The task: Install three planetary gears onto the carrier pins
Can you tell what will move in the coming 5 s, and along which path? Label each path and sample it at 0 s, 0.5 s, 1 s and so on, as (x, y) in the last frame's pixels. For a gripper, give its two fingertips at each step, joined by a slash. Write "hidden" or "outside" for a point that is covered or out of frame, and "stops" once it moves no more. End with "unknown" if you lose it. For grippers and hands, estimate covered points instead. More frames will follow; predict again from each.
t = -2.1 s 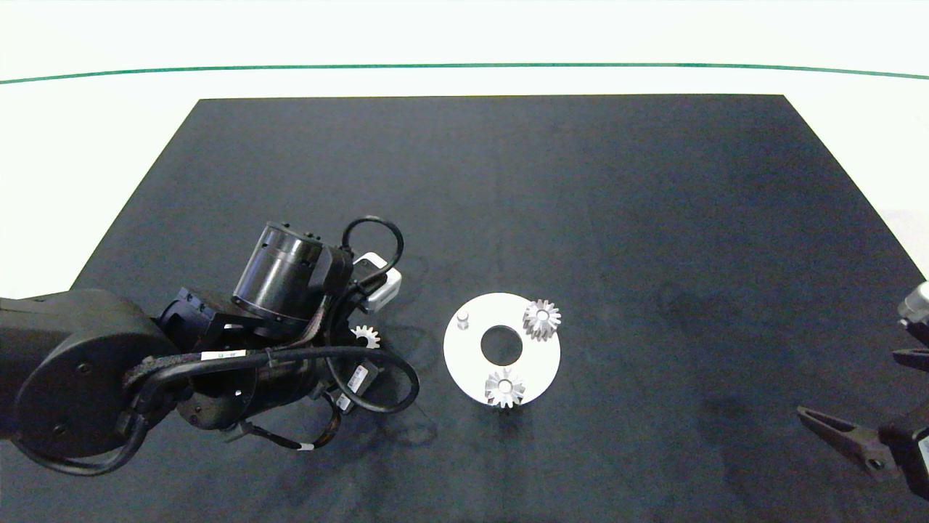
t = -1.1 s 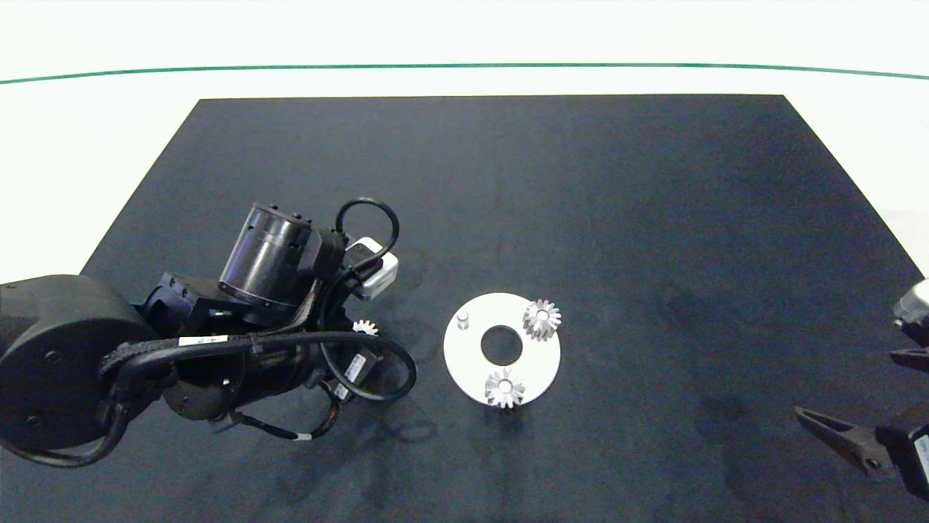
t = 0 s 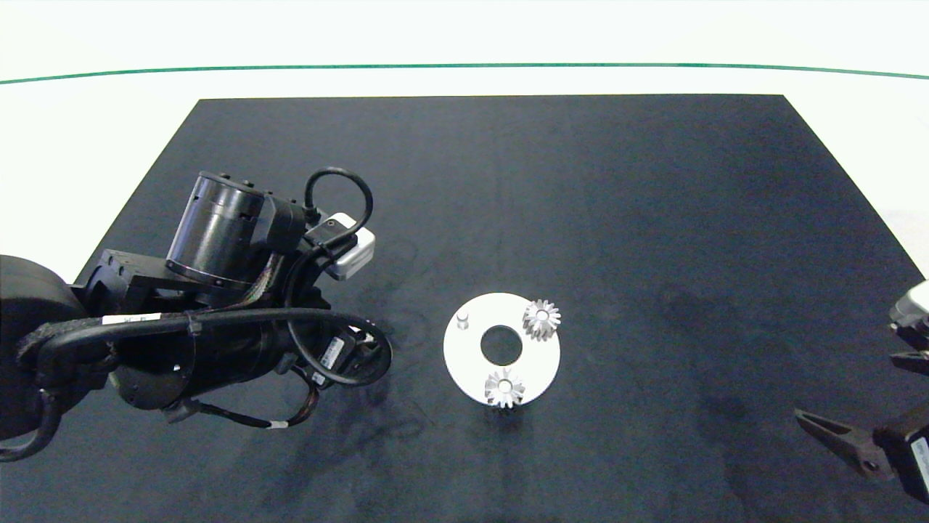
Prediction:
robot's left gripper: (311, 293)/(375, 347) (318, 309)/(380, 366) (339, 310)/(401, 362) (341, 308)/(402, 356) (331, 319)/(392, 366) (328, 319)/(388, 364) (336, 318)/(394, 362) (342, 327)/(389, 364) (350, 330)/(389, 360) (357, 333)/(386, 356) (364, 338)/(385, 353)

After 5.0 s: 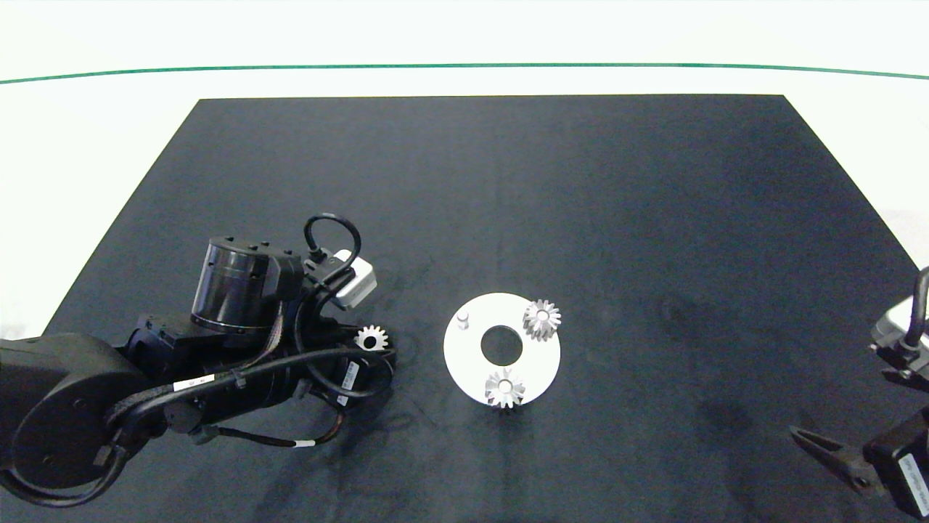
small silver gear: (372, 341) (372, 342) (372, 343) (373, 344) (379, 333) (392, 308) (414, 297) (431, 300) (452, 304) (467, 307) (471, 308)
robot's left gripper: (364, 338)/(385, 353) (370, 342)/(381, 351) (373, 347)/(377, 350) (376, 349)/(376, 349) (383, 340)/(383, 340) (400, 307)/(400, 307) (417, 300)/(417, 300) (434, 304)/(434, 304) (456, 308)/(456, 308) (470, 309)/(470, 309) (473, 310)/(473, 310)
robot's right gripper: (801, 423)/(897, 369) (801, 422)/(898, 369) (803, 422)/(900, 368) (803, 422)/(900, 368) (802, 422)/(898, 368) (802, 423)/(899, 368) (812, 417)/(912, 362) (840, 404)/outside (851, 403)/outside stops

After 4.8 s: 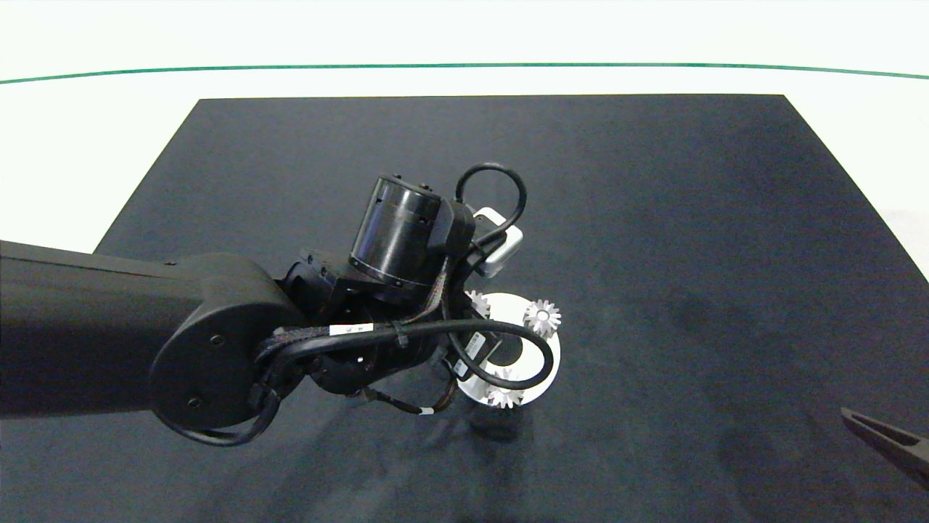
robot's left gripper: (473, 309)/(473, 309) (471, 311)/(471, 311) (467, 311)/(467, 311) (463, 313)/(463, 313) (467, 314)/(467, 314) (468, 316)/(468, 316) (440, 289)/(497, 347) (440, 285)/(497, 343) (426, 254)/(484, 312) (418, 246)/(475, 304) (409, 245)/(464, 303)

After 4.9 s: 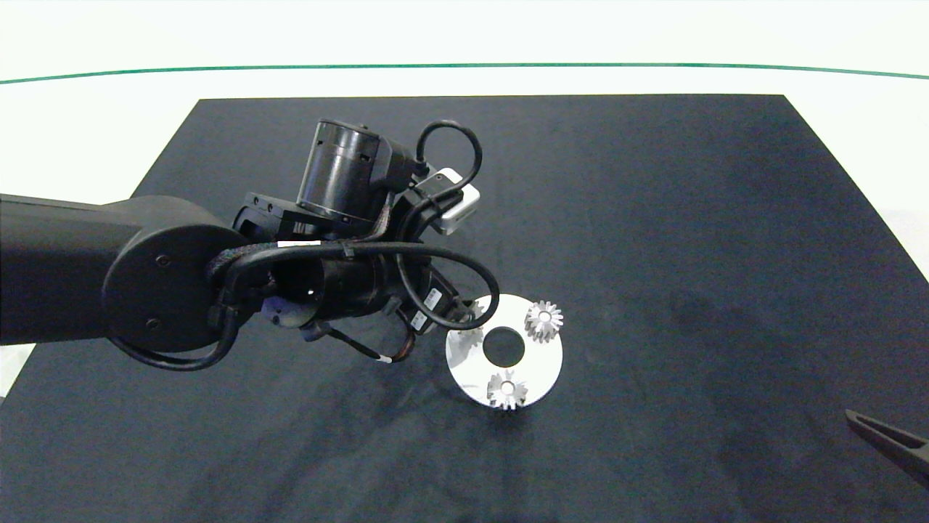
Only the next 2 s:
robot's left gripper: (410, 246)/(465, 303) (407, 245)/(461, 302) (404, 234)/(460, 291) (296, 236)/(366, 293) (13, 269)/(137, 318)
robot's right gripper: (857, 408)/outside (858, 408)/outside (860, 408)/outside (867, 399)/outside outside

